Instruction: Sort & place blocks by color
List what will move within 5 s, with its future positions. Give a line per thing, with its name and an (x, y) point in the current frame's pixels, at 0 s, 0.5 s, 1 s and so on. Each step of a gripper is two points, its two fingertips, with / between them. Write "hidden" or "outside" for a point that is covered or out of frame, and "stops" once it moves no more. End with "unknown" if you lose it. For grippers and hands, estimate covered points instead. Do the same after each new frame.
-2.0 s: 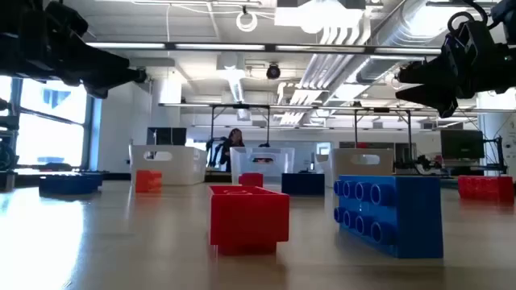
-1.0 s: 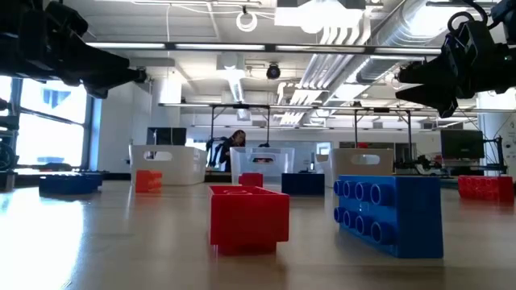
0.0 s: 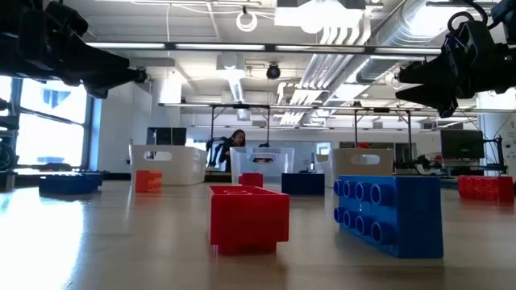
robot's right gripper: (399, 82)/(396, 96) (399, 82)/(396, 96) (399, 82)/(396, 96) (399, 43)/(394, 60) (406, 5)/(402, 22) (373, 37)/(372, 48) (351, 66)/(352, 75) (323, 71)/(323, 77) (315, 115)/(313, 119) (306, 159)/(304, 158) (308, 186)/(305, 183)

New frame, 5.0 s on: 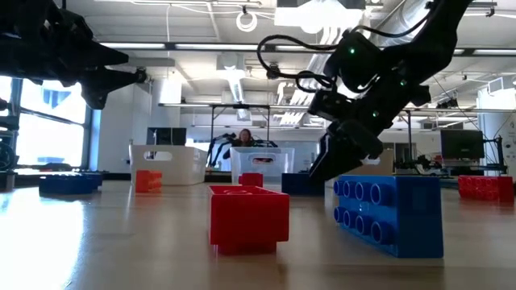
blue toy block: (303, 184) (302, 177) (301, 143) (317, 107) (337, 112) (345, 127) (351, 139) hidden hidden hidden hidden
robot's right gripper: (308, 186)/(305, 183) (307, 185)/(306, 184) (305, 141)/(306, 141) (321, 105)/(324, 104) (341, 116)/(345, 116) (346, 130)/(350, 131) (352, 145)/(357, 145) (347, 148)/(351, 148) (346, 165)/(350, 164) (345, 167)/(352, 167) (343, 160)/(351, 159)

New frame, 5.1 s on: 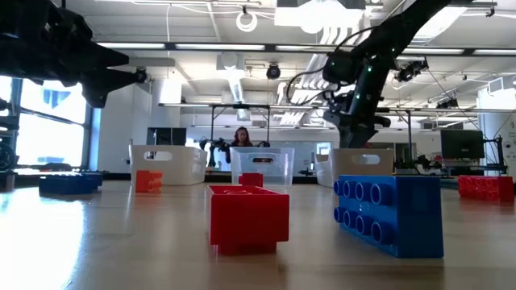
robot's left gripper: (138, 76)/(129, 60) (139, 82)/(130, 68) (138, 62)/(124, 46) (133, 39)/(110, 15) (87, 47)/(60, 16) outside outside outside outside outside outside
robot's right gripper: (343, 153)/(351, 152) (336, 121)/(344, 122) (333, 116)/(340, 118) (333, 116)/(340, 118) (333, 116)/(340, 118) (333, 116)/(340, 118) (333, 116)/(340, 118) (334, 116)/(342, 118) stops

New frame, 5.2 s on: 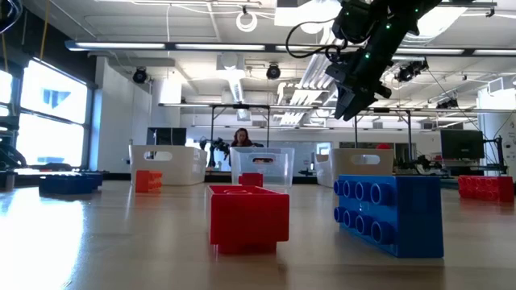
orange toy block: hidden hidden (20, 114) (91, 111) (148, 110) (154, 122) (160, 135) (164, 147) (164, 156) hidden hidden
robot's left gripper: outside outside (13, 120)/(1, 120) (100, 115)/(100, 117) (156, 112)/(160, 113) (167, 107)/(172, 109) (167, 124)/(173, 125) (168, 151)/(174, 152) (168, 159)/(176, 159) (172, 154)/(182, 154) (193, 131)/(201, 129)
robot's right gripper: (336, 118)/(344, 120) (336, 119)/(343, 120) (340, 119)/(346, 121) (346, 119)/(352, 121) (375, 124)/(382, 124) (401, 124)/(410, 121) (415, 123)/(427, 122) (426, 120)/(440, 120) (454, 116)/(468, 115) (482, 113)/(497, 111) (495, 110)/(508, 105)

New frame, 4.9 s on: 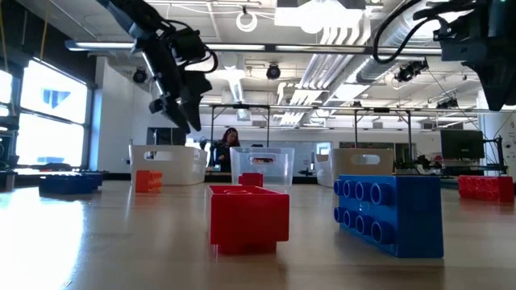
red toy block: (486, 188) (486, 188) (486, 188) (486, 188) (483, 183) (477, 175) (471, 166) (401, 136) (339, 114) (300, 100) (281, 113)
robot's left gripper: (191, 132)/(199, 130) (190, 132)/(198, 131) (190, 132)/(198, 131) (190, 132)/(197, 131) (191, 132)/(199, 130) (191, 132)/(198, 130) (190, 132)/(197, 131) (193, 131)/(200, 130) (199, 130)/(204, 128) (184, 124)/(185, 125) (164, 105)/(163, 104)
robot's right gripper: (499, 111)/(513, 105) (474, 108)/(485, 105) (470, 148)/(481, 148) (463, 159)/(480, 160) (472, 178)/(490, 174) (483, 195)/(494, 192) (465, 170)/(472, 169) (389, 139)/(394, 140) (331, 114)/(335, 117) (292, 100)/(296, 103) (275, 112)/(279, 115)

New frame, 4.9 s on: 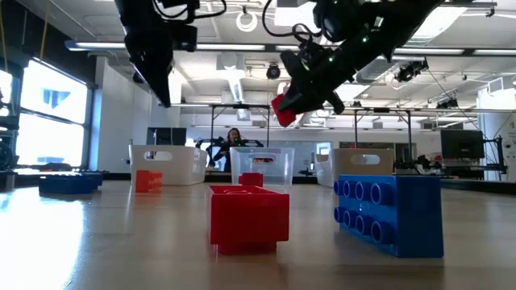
red toy block: (283, 110) (274, 124) (274, 139) (276, 160) (277, 178) stops
blue toy block: (66, 184) (66, 184) (66, 184) (66, 184) (66, 184) (66, 184) (66, 184) (66, 184) (66, 184) (90, 172) (129, 152)
robot's left gripper: (169, 106)/(168, 105) (146, 114)/(143, 113) (127, 125)/(123, 125) (115, 124)/(106, 123) (94, 124)/(78, 118) (99, 124)/(76, 119) (82, 142)/(55, 140) (75, 167)/(46, 168) (76, 184)/(47, 189) (69, 189)/(53, 191) (116, 172)/(103, 172)
robot's right gripper: (278, 111)/(282, 113) (268, 125)/(272, 126) (270, 142)/(274, 143) (270, 144)/(278, 147) (273, 119)/(281, 122) (282, 77)/(288, 83) (282, 67)/(287, 74) (282, 68)/(288, 75) (283, 70)/(288, 76) (290, 65)/(294, 72) (300, 48)/(301, 58)

